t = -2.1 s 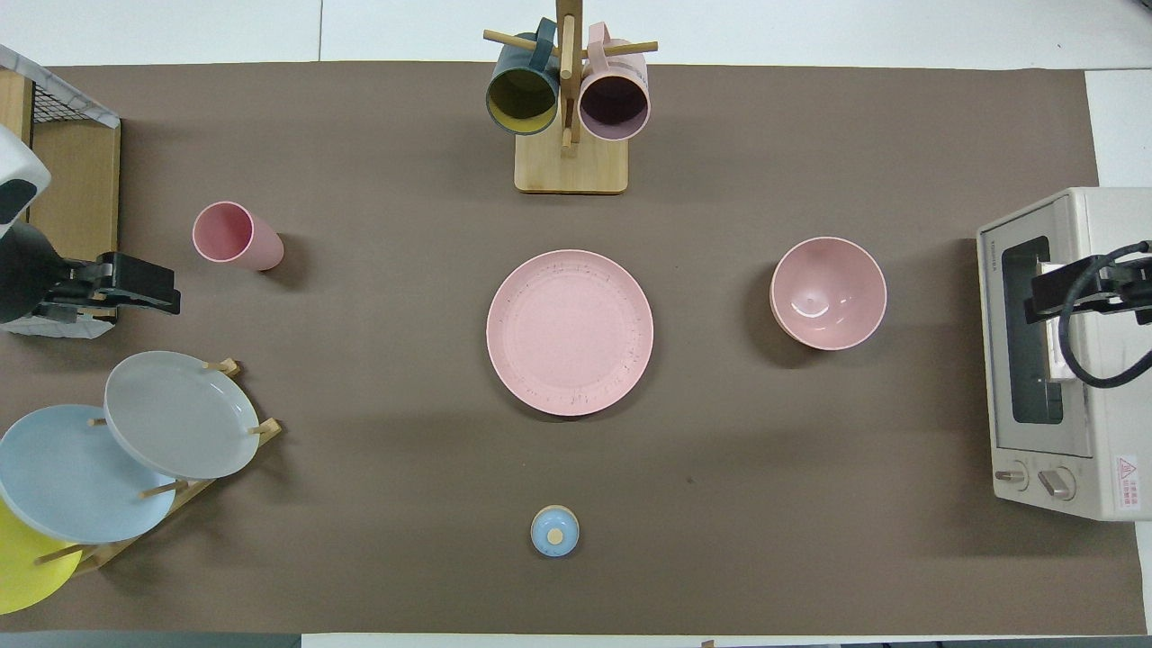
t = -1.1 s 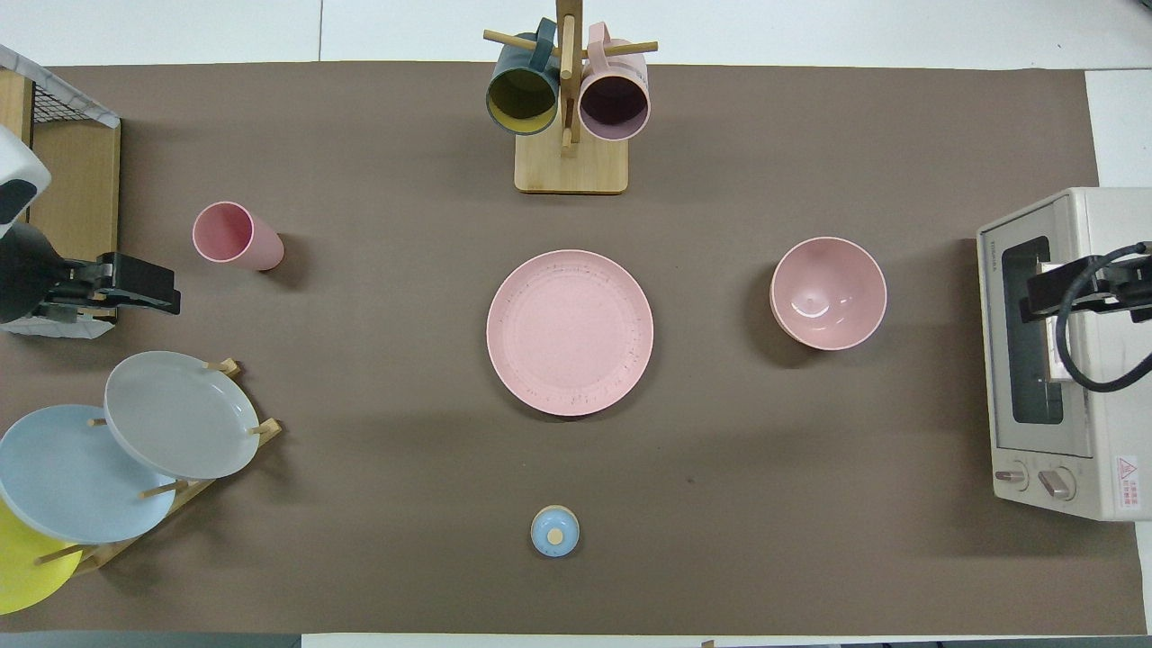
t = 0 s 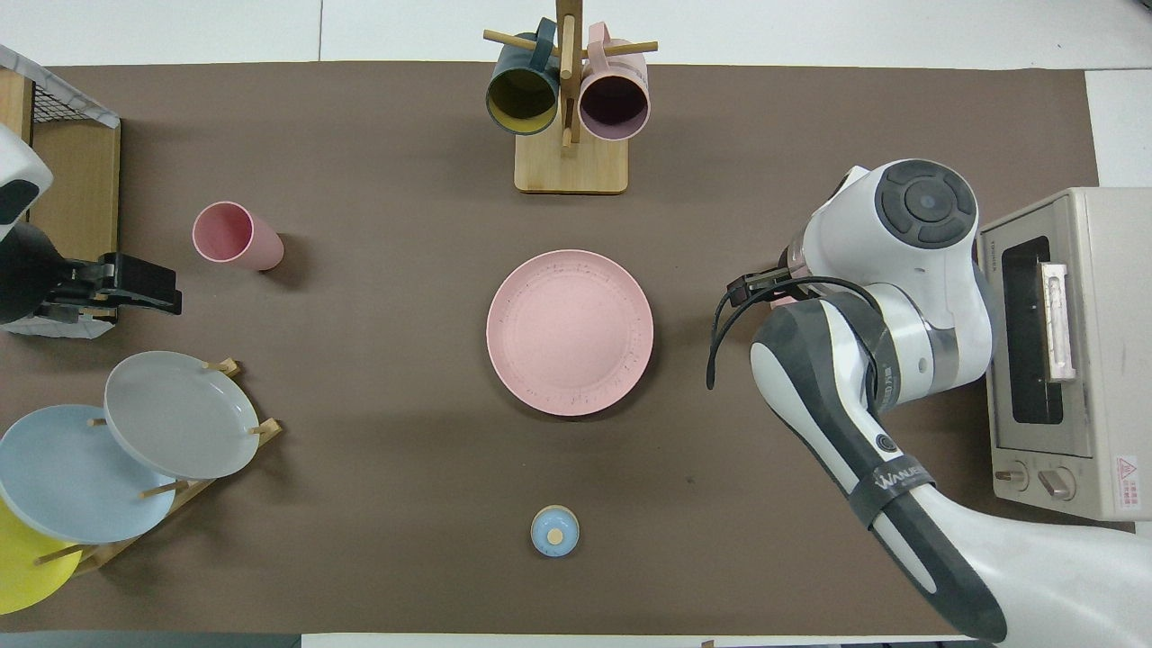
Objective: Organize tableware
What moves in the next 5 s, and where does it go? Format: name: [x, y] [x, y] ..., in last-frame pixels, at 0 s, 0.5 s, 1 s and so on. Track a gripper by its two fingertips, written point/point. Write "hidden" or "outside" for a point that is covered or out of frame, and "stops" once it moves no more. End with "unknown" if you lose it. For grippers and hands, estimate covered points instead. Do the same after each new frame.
pink bowl: hidden [828, 293] hidden hidden [587, 319] [576, 328] [569, 334] hidden hidden hidden [569, 335]
robot's left gripper: [172, 302]/[74, 310] [169, 302]/[71, 311] [160, 292]/[62, 303] [139, 285]/[41, 298] [163, 261]/[72, 274] [180, 243]/[92, 257] [221, 222]/[143, 234] [251, 215]/[178, 227] [270, 222]/[202, 232] [287, 229]/[228, 238] [262, 236]/[254, 237]
robot's right gripper: [812, 296]/[750, 309] [789, 308]/[761, 314] [745, 305]/[742, 306] [602, 313]/[599, 314] [523, 323]/[520, 324] [521, 341]/[518, 342] [522, 347]/[516, 348] [548, 329]/[507, 336] [707, 274]/[638, 273] [921, 255]/[835, 249] [1063, 280]/[966, 274]

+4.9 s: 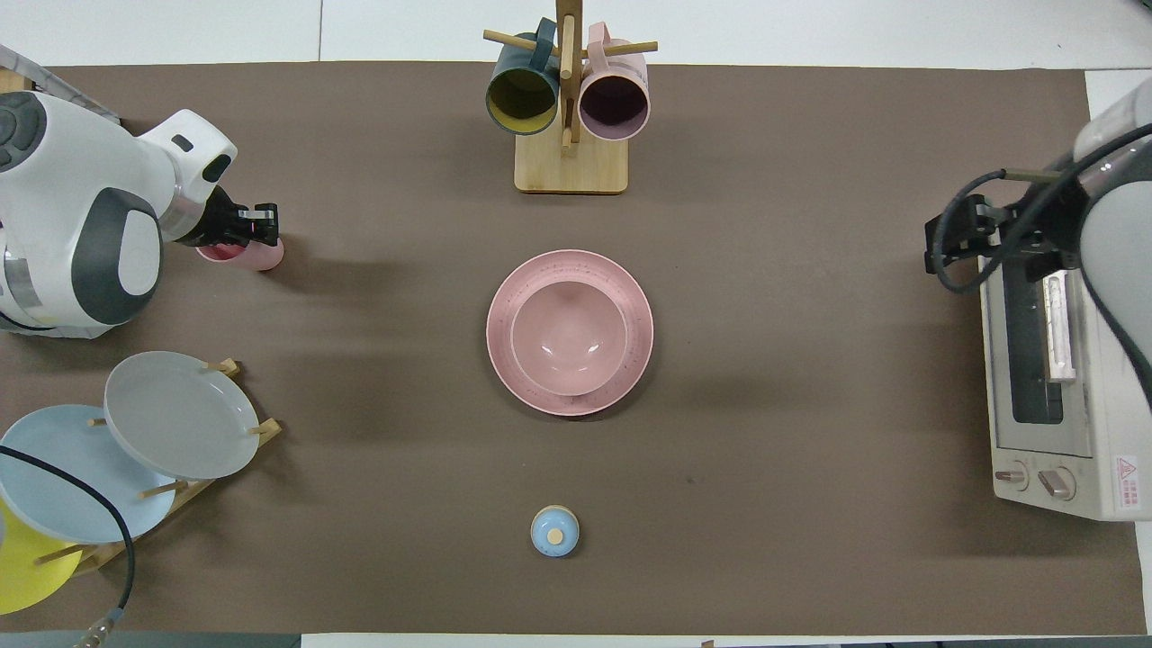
pink cup: [238, 236] [244, 230] [362, 249] [488, 281] hidden hidden hidden [571, 333] stops
robot's left gripper: [271, 236]/[248, 239] [253, 227]/[249, 227] [378, 218]/[374, 219] [566, 282]/[562, 283] [577, 293]/[574, 295] [591, 313]/[588, 315] [603, 307]/[573, 322] [539, 256]/[466, 291] [274, 231]/[180, 251] [202, 299]/[106, 307] [200, 295]/[103, 305]
robot's right gripper: [1024, 270]/[930, 263] [1095, 289]/[994, 283] [1123, 301]/[1023, 289] [1140, 309]/[1038, 298] outside/[1057, 289] outside/[1062, 289] stops

